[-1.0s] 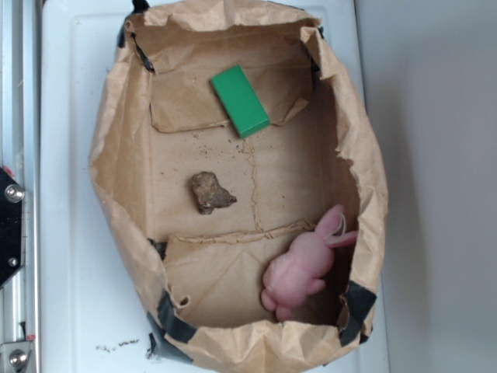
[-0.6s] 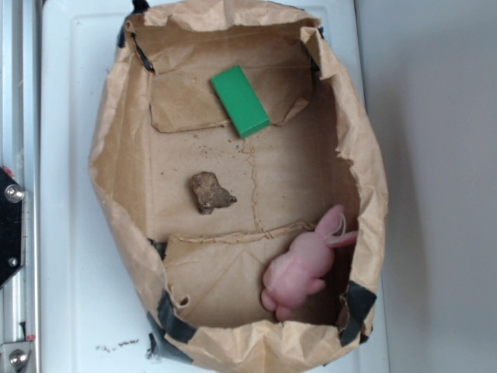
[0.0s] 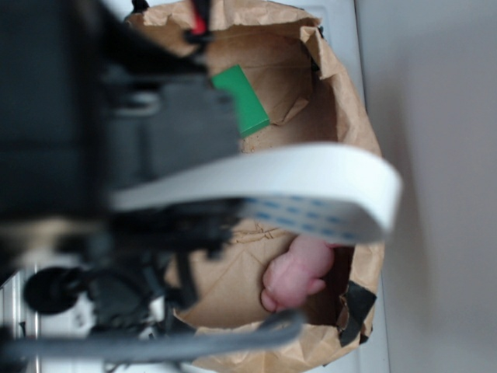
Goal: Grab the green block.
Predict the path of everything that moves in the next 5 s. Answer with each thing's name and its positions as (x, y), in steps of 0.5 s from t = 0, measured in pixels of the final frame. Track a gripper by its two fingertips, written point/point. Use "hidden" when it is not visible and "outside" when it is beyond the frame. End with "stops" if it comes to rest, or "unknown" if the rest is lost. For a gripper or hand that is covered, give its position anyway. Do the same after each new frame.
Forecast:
robot gripper: (101, 249)/(109, 155) (130, 226)/(149, 148) (159, 204)/(189, 142) (181, 186)/(219, 136) (171, 184)/(210, 136) (186, 188)/(230, 140) (227, 146)/(276, 105) (221, 142)/(271, 105) (220, 140)/(270, 105) stops

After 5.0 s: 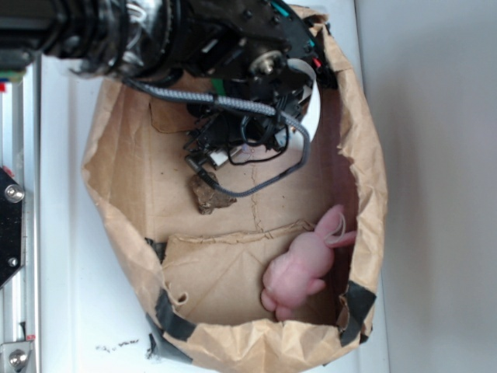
green block: (240, 101) (240, 101) (240, 101) (239, 96) (238, 96) (237, 96) (233, 93) (224, 87) hidden hidden (253, 81)
robot gripper: (217, 138)/(269, 103) (219, 138)/(269, 103) (227, 136)/(276, 103) (231, 124)/(265, 105) (231, 122)/(262, 105) (232, 122)/(262, 104) (230, 120)/(259, 101) (224, 115)/(252, 93) (238, 125)/(257, 94) (258, 131)/(267, 90) (283, 106)/(281, 57)

